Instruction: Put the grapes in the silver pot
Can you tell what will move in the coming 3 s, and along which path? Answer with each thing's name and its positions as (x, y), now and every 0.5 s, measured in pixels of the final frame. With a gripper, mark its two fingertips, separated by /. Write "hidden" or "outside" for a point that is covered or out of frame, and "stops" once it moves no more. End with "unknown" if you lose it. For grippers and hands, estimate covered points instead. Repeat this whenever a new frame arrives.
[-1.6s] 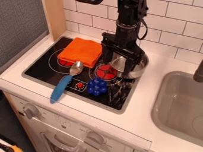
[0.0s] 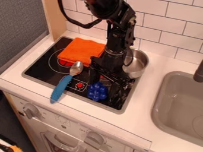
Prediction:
blue toy grapes: (97, 91) (94, 92) (115, 68) (125, 60) (129, 60) (133, 57) (133, 57)
black robot gripper: (93, 86)/(111, 98) (92, 87)/(106, 96) (112, 63)/(127, 70) (121, 50)/(137, 58) (118, 51)/(136, 59) (103, 58)/(123, 67) (91, 62)/(111, 73)

